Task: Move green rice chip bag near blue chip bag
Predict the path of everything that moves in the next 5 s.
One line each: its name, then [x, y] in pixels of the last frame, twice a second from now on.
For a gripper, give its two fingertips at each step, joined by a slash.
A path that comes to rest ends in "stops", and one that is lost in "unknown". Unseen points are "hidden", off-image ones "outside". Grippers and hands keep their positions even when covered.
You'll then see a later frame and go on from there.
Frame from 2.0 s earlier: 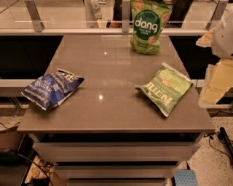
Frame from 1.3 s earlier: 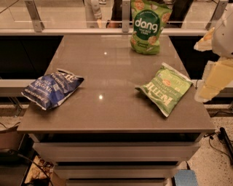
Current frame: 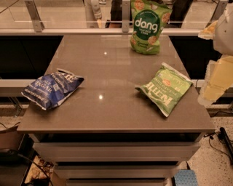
robot gripper with yellow fingers: [203, 102]/[200, 36] [204, 88]/[201, 23] [206, 73]/[202, 10] [204, 60]/[200, 1] [197, 48]/[195, 0] [187, 40]/[188, 0] [174, 35]/[178, 0] [169, 33]/[174, 0] [166, 31]/[170, 0] [161, 32]/[166, 0] [158, 31]/[163, 0]

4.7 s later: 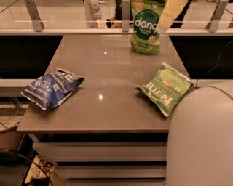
robot gripper with yellow fingers: [160, 32]/[165, 0] [158, 31]/[163, 0] [155, 31]/[160, 0] [154, 31]/[159, 0] [152, 32]/[157, 0] [151, 33]/[156, 2] [151, 32]/[156, 2] [153, 30]/[158, 1] [153, 31]/[158, 3] [153, 32]/[157, 4] [152, 33]/[156, 7]

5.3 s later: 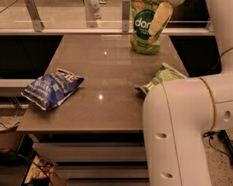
green Dang rice chip bag: [148, 25] [148, 25] [148, 25] [146, 27] [145, 28] [144, 28] [144, 29] [145, 23] [143, 19] [140, 13] [133, 7]
robot gripper with yellow fingers: [151, 34]/[156, 7] [151, 34]/[155, 8] [150, 33]/[154, 10] [152, 28]/[154, 15] [154, 23]/[154, 20] [154, 23]/[153, 20] [154, 22]/[153, 19] [154, 17]/[154, 14] [152, 11]/[152, 8] [151, 7]/[151, 4] outside

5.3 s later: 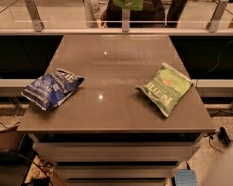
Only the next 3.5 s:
green Dang rice chip bag: [129, 3] [130, 3] [133, 5] [148, 46] [153, 59] stops

